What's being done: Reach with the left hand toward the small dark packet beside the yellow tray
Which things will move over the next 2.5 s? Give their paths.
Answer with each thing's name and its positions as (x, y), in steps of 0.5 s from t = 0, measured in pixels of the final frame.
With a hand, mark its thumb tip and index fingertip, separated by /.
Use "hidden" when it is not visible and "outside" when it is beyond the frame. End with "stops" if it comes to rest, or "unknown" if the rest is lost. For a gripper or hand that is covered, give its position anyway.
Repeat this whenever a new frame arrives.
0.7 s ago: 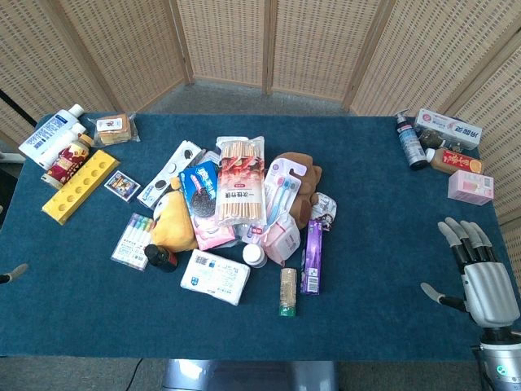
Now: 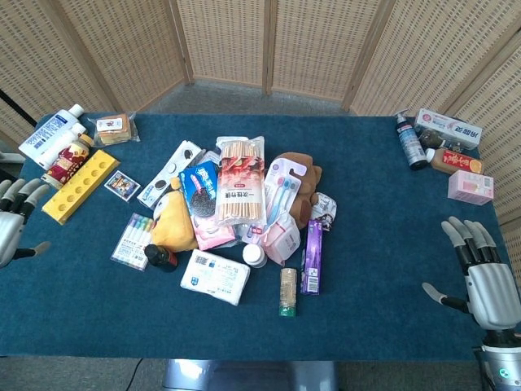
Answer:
left robot hand: (49, 244)/(48, 187) (92, 215)/(101, 164) (107, 206)/(118, 157) (118, 204)/(129, 162) (125, 203)/(133, 170) (126, 199)/(134, 166)
right robot hand: (423, 284)/(443, 222) (433, 280)/(456, 219) (442, 276)/(468, 215) (447, 273)/(475, 213) stops

